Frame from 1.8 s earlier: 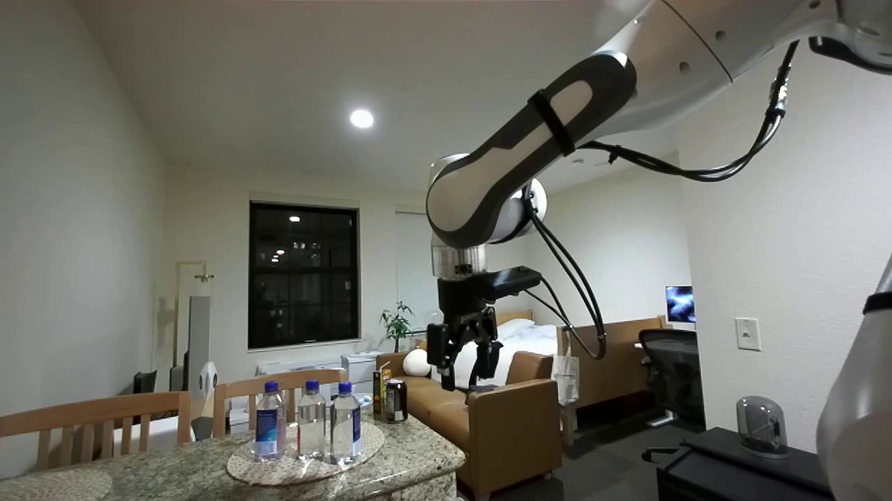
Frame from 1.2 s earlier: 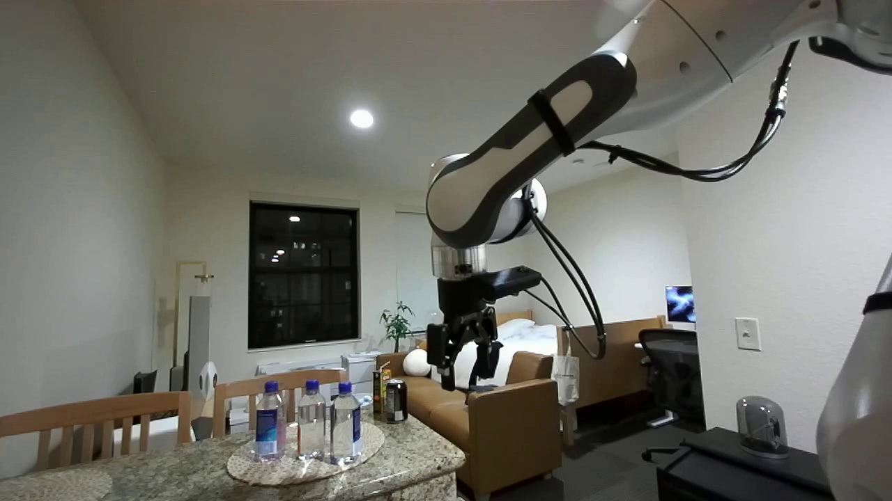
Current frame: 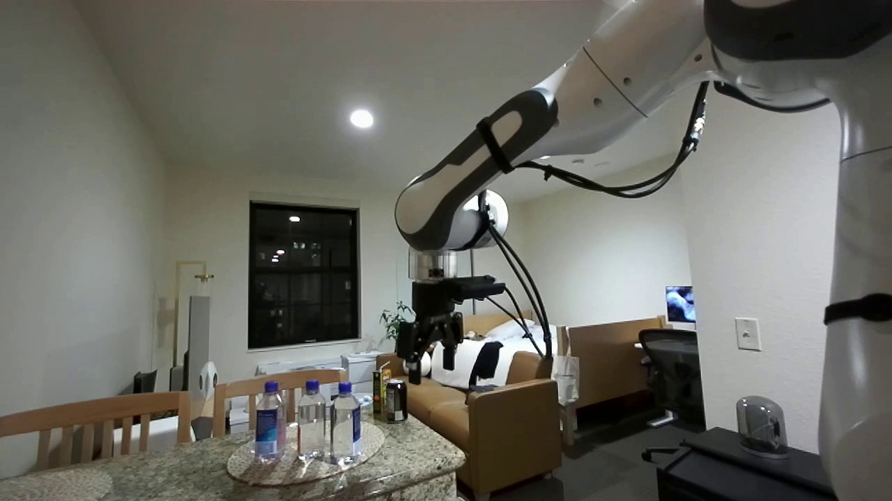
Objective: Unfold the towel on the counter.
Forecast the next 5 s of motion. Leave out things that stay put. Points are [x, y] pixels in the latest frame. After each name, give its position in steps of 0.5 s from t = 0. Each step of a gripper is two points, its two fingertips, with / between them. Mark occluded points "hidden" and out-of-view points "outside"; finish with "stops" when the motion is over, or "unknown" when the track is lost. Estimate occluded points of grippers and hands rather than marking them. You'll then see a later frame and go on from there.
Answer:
gripper: [448, 370]/[416, 383] [432, 381]/[401, 395] [416, 412]/[382, 431] [397, 447]/[348, 472] [395, 453]/[343, 476] [395, 453]/[344, 477] [389, 465]/[339, 492] [359, 477]/outside outside outside outside

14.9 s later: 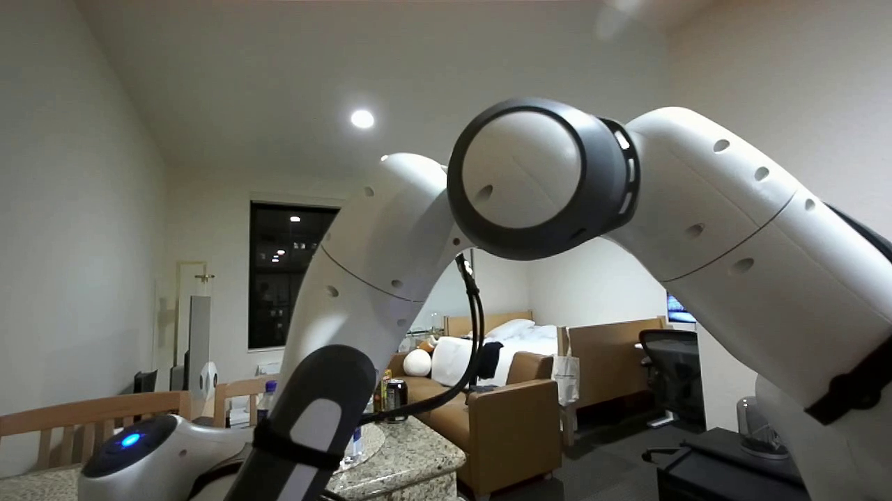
gripper: outside outside outside outside outside [225, 488]/[219, 492] outside outside outside outside outside

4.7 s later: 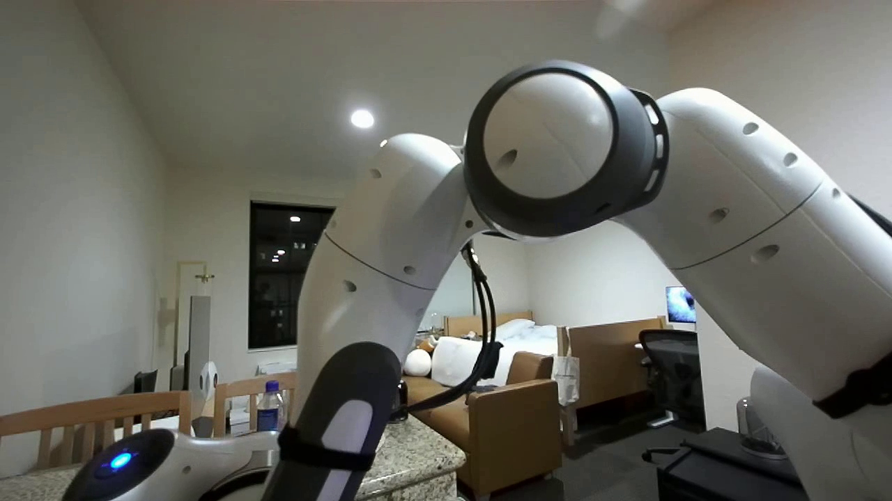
dark gray towel: hidden hidden hidden hidden hidden hidden hidden hidden [347, 488] [366, 485] [388, 480]
gripper: outside outside outside outside outside outside outside outside outside outside [409, 476]/[404, 479]

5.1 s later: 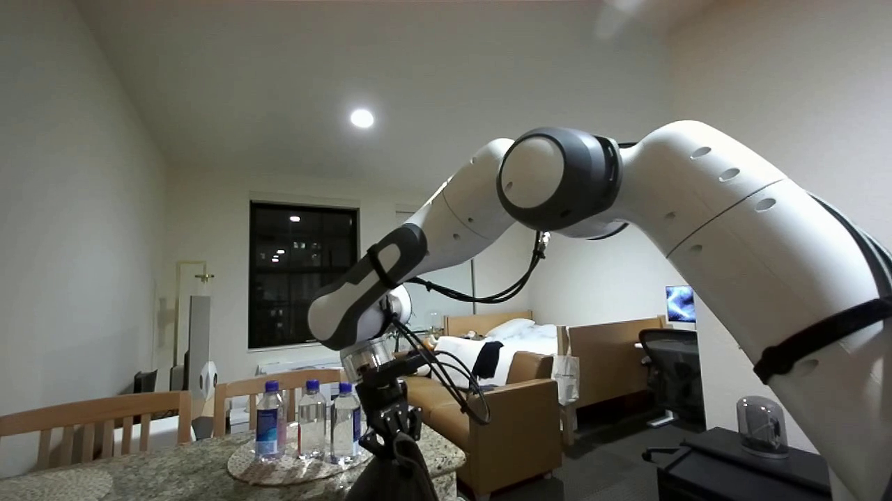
dark gray towel: [394, 479] [412, 483] [430, 487] [446, 491] [457, 491] hidden hidden hidden hidden hidden hidden
gripper: [415, 473]/[411, 476] [442, 462]/[438, 465] [458, 474]/[454, 476] [472, 500]/outside outside [484, 462]/[467, 473] [484, 419]/[465, 431] [467, 373]/[448, 382] [414, 368]/[386, 377] [364, 433]/[322, 454] [363, 479]/outside

